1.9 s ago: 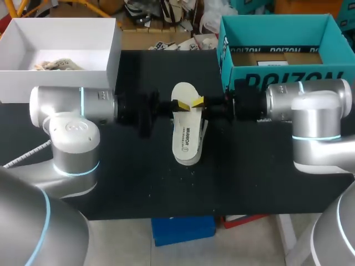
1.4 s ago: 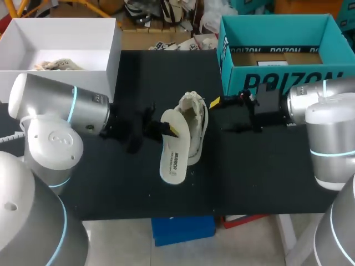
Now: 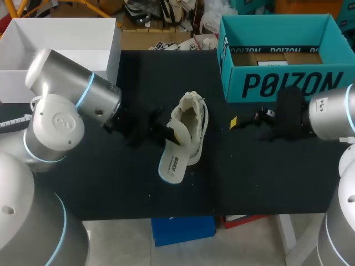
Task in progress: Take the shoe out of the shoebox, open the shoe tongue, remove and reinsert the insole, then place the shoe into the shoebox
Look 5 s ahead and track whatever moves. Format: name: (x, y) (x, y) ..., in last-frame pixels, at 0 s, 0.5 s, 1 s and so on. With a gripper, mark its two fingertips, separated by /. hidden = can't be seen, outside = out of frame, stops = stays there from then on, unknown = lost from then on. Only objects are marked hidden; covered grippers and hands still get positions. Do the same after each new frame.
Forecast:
white insole: (175, 151) (179, 149) (182, 151) (182, 152) (180, 149) (179, 147) (181, 145) (184, 140) (184, 142) (185, 143) (190, 137)
robot's left gripper: (180, 144)/(179, 145) (184, 142)/(183, 143) (187, 144)/(186, 145) (188, 146)/(187, 148) (190, 151)/(188, 152) (186, 145)/(185, 146) (187, 144)/(186, 145) (191, 133)/(190, 135) (196, 130)/(191, 137) (191, 134)/(186, 140) (189, 129)/(188, 130)
robot's right gripper: (232, 125)/(253, 136) (237, 139)/(261, 137) (240, 147)/(267, 140) (243, 150)/(271, 143) stops

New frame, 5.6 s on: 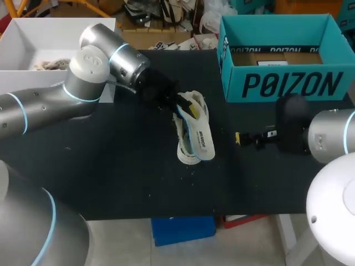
white insole: (196, 129) (196, 128) (196, 127) (196, 125) (197, 122) (198, 119) (200, 118) (198, 119) stops
robot's left gripper: (197, 118)/(196, 119) (197, 117)/(196, 118) (197, 117)/(196, 118) (197, 117)/(196, 118) (197, 113)/(196, 114) (201, 109)/(201, 110) (203, 108)/(202, 109) (201, 111)/(200, 112) stops
robot's right gripper: (237, 136)/(263, 131) (236, 130)/(259, 130) (229, 130)/(246, 136) (216, 121)/(232, 133) (212, 117)/(228, 131) (204, 113)/(220, 126) (201, 113)/(220, 129) (201, 109)/(218, 129) (202, 108)/(217, 132) (203, 109)/(215, 132) (205, 109)/(214, 136)

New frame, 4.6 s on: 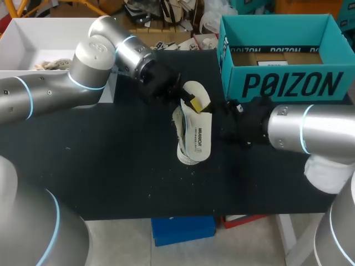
robot's right gripper: (203, 110)/(215, 133) (205, 109)/(214, 136) (205, 107)/(213, 134) (206, 110)/(218, 129) (205, 113)/(220, 127) (203, 116)/(220, 128) (202, 116)/(221, 126) (212, 117)/(233, 132) (219, 105)/(236, 125) (225, 90)/(236, 114) (225, 87)/(236, 112)

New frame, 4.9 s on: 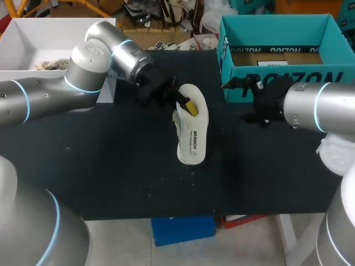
robot's right gripper: (225, 87)/(236, 112) (224, 84)/(235, 107) (227, 88)/(241, 103) (223, 90)/(239, 100) (219, 88)/(236, 99) (220, 89)/(243, 99) (223, 89)/(248, 96) (224, 88)/(248, 97) (230, 96)/(252, 104) (235, 95)/(257, 104) (235, 91)/(256, 101)

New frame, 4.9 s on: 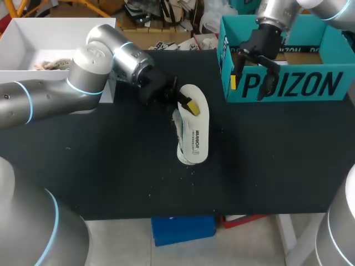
robot's right gripper: (234, 91)/(256, 101) (236, 92)/(258, 102) (235, 93)/(260, 97) (237, 100)/(261, 106) (238, 102)/(261, 110) (235, 107)/(252, 117) (240, 109)/(245, 121) (243, 108)/(247, 124) (242, 111)/(244, 130) (240, 112)/(242, 131) (237, 110)/(239, 129)

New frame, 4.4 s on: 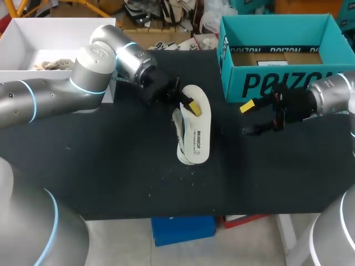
robot's left gripper: (199, 115)/(199, 116) (199, 115)/(198, 116) (199, 116)/(198, 117) (199, 116)/(199, 118) (199, 117)/(199, 118) (201, 117)/(200, 118) (201, 115)/(200, 119) (197, 104)/(191, 124) (189, 109)/(185, 131) (191, 98)/(185, 120) (183, 103)/(179, 127)
robot's right gripper: (240, 112)/(242, 131) (237, 109)/(240, 128) (229, 116)/(230, 134) (219, 117)/(219, 129) (209, 120)/(208, 131) (206, 122)/(205, 127) (206, 124)/(206, 124) stops

